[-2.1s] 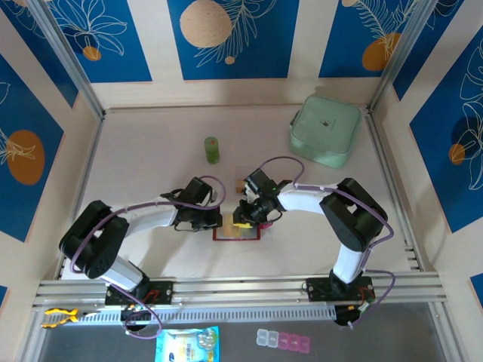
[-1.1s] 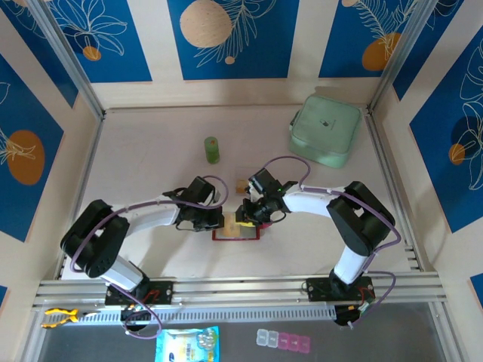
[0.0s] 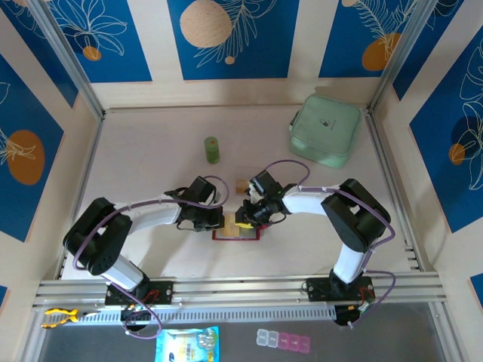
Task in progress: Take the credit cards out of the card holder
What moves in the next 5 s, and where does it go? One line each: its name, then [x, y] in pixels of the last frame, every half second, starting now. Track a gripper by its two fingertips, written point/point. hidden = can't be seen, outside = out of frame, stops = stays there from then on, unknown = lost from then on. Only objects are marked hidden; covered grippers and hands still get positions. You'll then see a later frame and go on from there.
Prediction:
gold credit card: [232, 225] [235, 224] [238, 223] [243, 220] [253, 203] [257, 189] [254, 184] [251, 179] [251, 183] stops
robot's left gripper: [223, 227]/[223, 227] [222, 227]/[223, 227] [222, 227]/[222, 227] [220, 226]/[221, 226] [219, 221]/[221, 221] [216, 223]/[217, 223] [214, 223]/[216, 223] stops
robot's right gripper: [237, 223]/[241, 224] [237, 223]/[239, 224] [244, 220]/[245, 221] [249, 220]/[250, 220] [257, 201]/[257, 201] [261, 185]/[261, 185] [254, 174]/[254, 174] [254, 175]/[254, 174] [257, 177]/[257, 176] [252, 177]/[253, 175] [248, 193]/[250, 192]

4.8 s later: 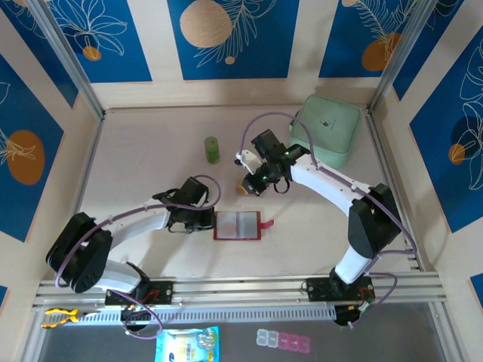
robot's left gripper: [213, 225]/[214, 225] [214, 227]/[215, 227] [214, 230]/[215, 230] [214, 230]/[214, 230] [213, 231]/[214, 231] [213, 231]/[214, 231] [213, 231]/[214, 231] [212, 229]/[214, 228] [217, 223]/[221, 222] [219, 224]/[225, 222] [222, 224]/[227, 223]
robot's right gripper: [247, 187]/[248, 186] [247, 201]/[250, 201] [239, 211]/[245, 212] [230, 219]/[237, 221] [223, 218]/[230, 220] [224, 220]/[231, 221] [227, 220]/[235, 222] [229, 221]/[236, 222] stops

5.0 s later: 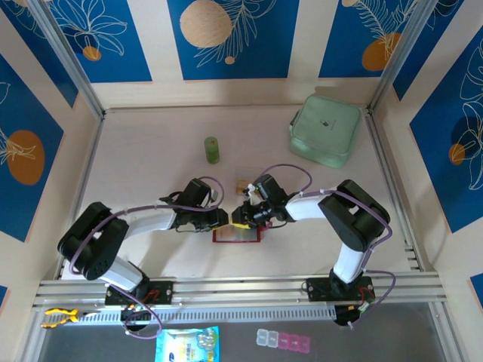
robot's left gripper: [222, 224]/[227, 223] [224, 223]/[228, 221] [236, 220]/[244, 218] [242, 222]/[253, 219] [241, 219]/[252, 216] [223, 219]/[231, 216] [219, 225]/[221, 225] stops
robot's right gripper: [232, 222]/[236, 224] [233, 214]/[238, 215] [246, 206]/[251, 208] [259, 208]/[264, 210] [256, 216]/[261, 218] [243, 220]/[247, 221] [234, 220]/[239, 221] [232, 222]/[236, 223] [232, 225]/[237, 226] [230, 226]/[234, 227] [233, 225]/[238, 226]

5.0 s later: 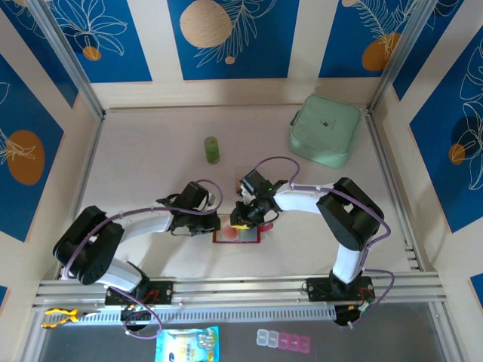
white credit card with red circles: [230, 228] [232, 228] [232, 228] [232, 228] [232, 228] [232, 228] [232, 228] [242, 228] [242, 227] stops
robot's right gripper: [233, 225]/[238, 226] [234, 224]/[238, 225] [237, 222]/[241, 223] [237, 222]/[242, 223] [237, 226]/[241, 227] [236, 226]/[239, 227] [238, 225]/[240, 225] [248, 226]/[249, 226] stops

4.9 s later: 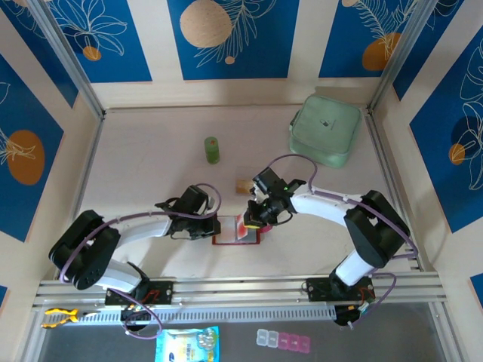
white credit card with red circles: [242, 226] [248, 211] [251, 195] [253, 169] [253, 168] [252, 171] stops
robot's right gripper: [247, 225]/[247, 225] [253, 212]/[253, 212] [258, 195]/[258, 195] [259, 167]/[259, 167] [258, 166]/[258, 165] [257, 162]/[258, 158] [255, 161]/[258, 157] [251, 183]/[254, 182] [239, 207]/[244, 207] [233, 218]/[239, 219] [230, 225]/[237, 226]

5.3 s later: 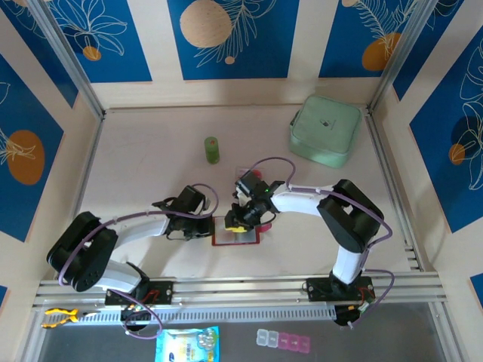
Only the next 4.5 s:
robot's left gripper: [212, 232]/[213, 232] [212, 232]/[213, 232] [211, 233]/[212, 233] [212, 226]/[213, 226] [216, 225]/[220, 224] [218, 226]/[223, 224] [218, 229]/[224, 227] [216, 227]/[223, 225] [220, 228]/[226, 227] [226, 229]/[231, 228]
robot's right gripper: [228, 228]/[234, 229] [226, 227]/[232, 229] [230, 228]/[236, 229] [231, 228]/[237, 229] [230, 231]/[235, 231] [230, 231]/[234, 231] [230, 231]/[234, 231] [230, 231]/[233, 231] [229, 230]/[233, 231] [242, 222]/[247, 223]

